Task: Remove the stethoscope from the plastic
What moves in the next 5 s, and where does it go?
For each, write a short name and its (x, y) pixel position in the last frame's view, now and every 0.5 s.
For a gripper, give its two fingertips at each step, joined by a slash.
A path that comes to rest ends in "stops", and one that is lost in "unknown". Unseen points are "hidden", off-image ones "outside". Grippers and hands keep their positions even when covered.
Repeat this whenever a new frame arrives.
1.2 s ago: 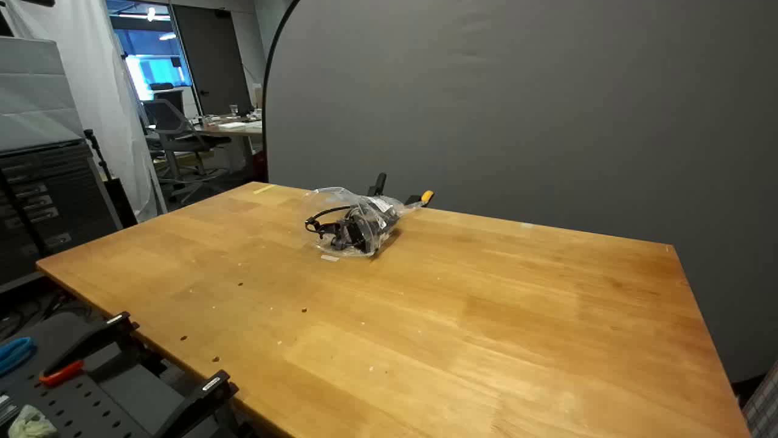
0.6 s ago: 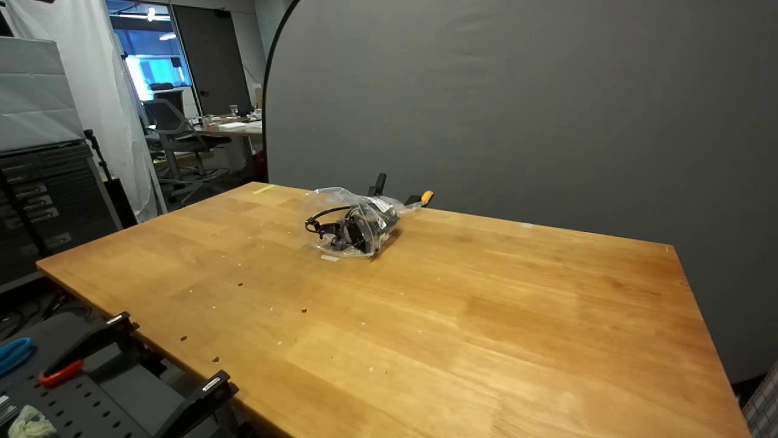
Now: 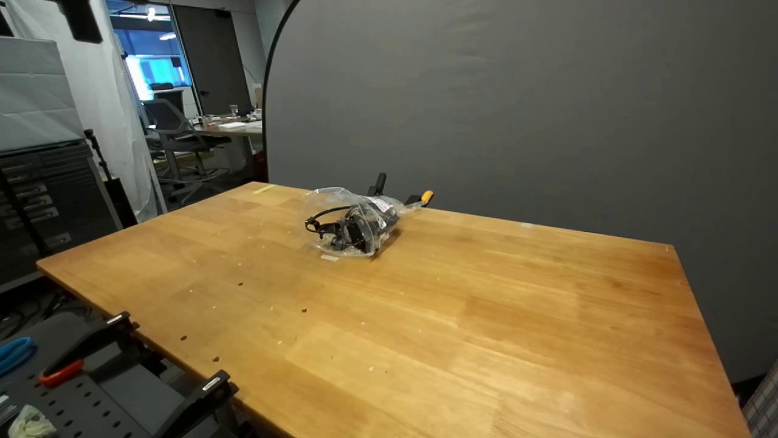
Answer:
black cable harness: (353, 227) (353, 227) (353, 227) (353, 227) (353, 227) (353, 227) (353, 227) (351, 228) (342, 232) (301, 225) (239, 195)
gripper: (139, 0)/(96, 40) (222, 100)/(174, 119) (252, 153)/(210, 173) (276, 192)/(241, 208) (306, 211)/(274, 224) (333, 218)/(302, 231) (350, 222)/(323, 232) (349, 221)/(338, 225) (323, 228)/(322, 228) (263, 205)/(262, 205) (179, 138)/(178, 138)

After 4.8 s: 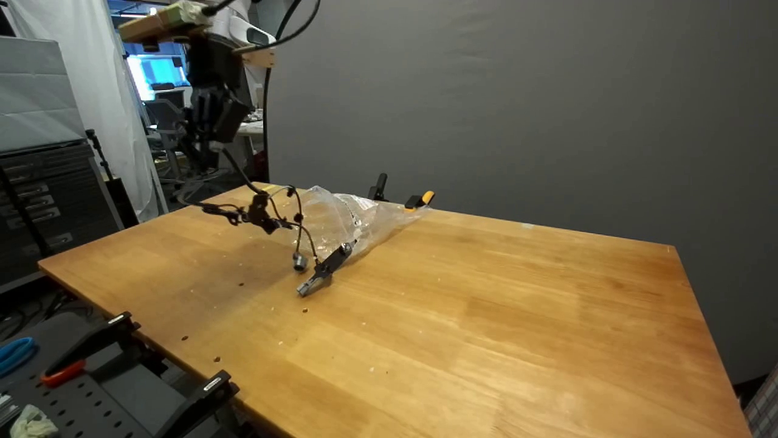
black cable harness: (259, 217) (212, 165) (209, 152) (182, 171) (208, 180) (211, 226) (237, 240) (270, 265) (304, 290) stops
clear plastic bag: (349, 220) (345, 208) (342, 203) (344, 216) (345, 220) (345, 222) (349, 224) stops
gripper: (210, 167)/(208, 167) (159, 112)/(157, 112) (159, 114)/(158, 114) (135, 131)/(134, 131) (175, 142)/(174, 142) (185, 200)/(184, 200) (235, 231)/(233, 230) (298, 238)/(297, 238) (336, 218)/(320, 224) (339, 161)/(316, 169) (312, 108)/(294, 115)

